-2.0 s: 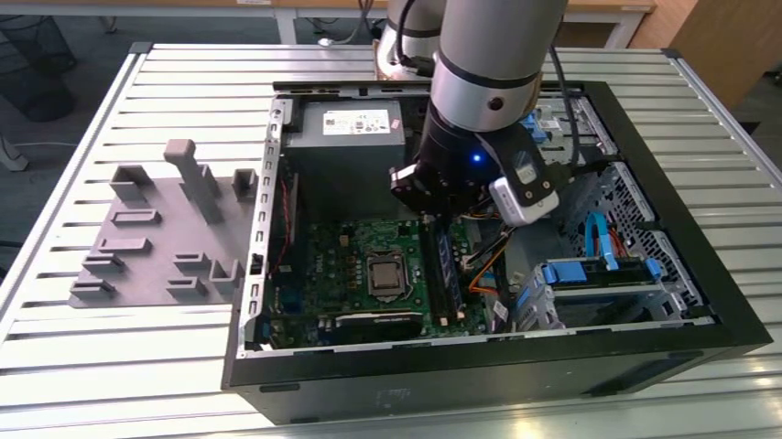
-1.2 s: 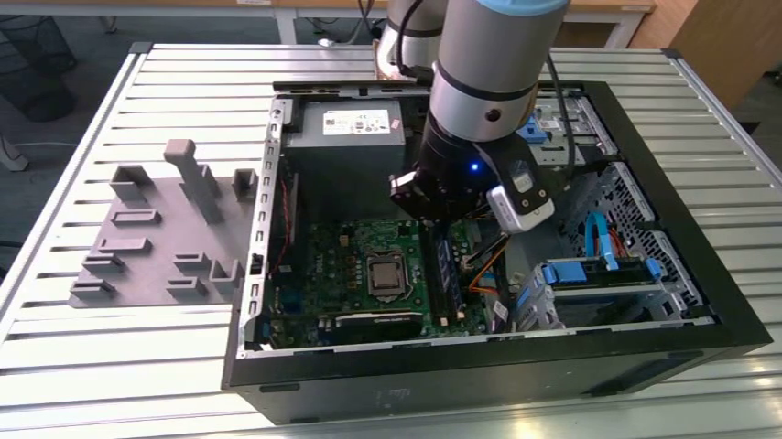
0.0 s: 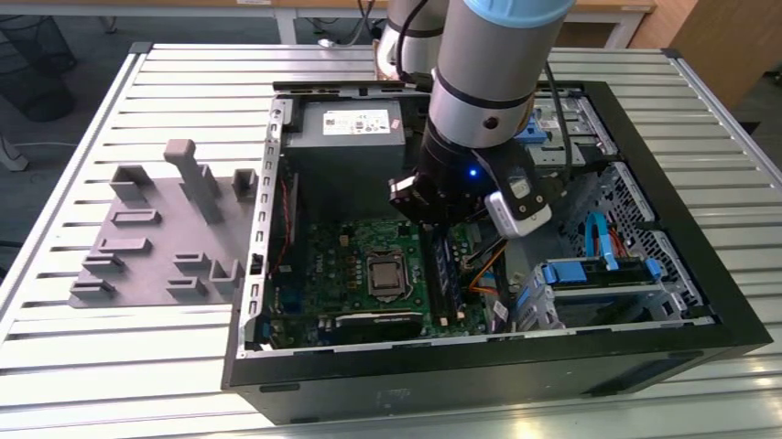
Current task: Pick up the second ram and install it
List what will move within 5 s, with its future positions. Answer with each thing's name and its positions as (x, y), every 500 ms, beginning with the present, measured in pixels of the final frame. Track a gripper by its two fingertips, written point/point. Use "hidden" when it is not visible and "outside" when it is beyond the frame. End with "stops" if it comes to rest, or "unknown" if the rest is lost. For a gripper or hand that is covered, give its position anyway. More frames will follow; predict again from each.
gripper: (437, 240)/(433, 240) (437, 240)/(433, 240) (437, 241)/(434, 241) (437, 244)/(434, 244) (438, 247)/(435, 247) (440, 248)/(436, 249) (441, 251)/(437, 251) stops

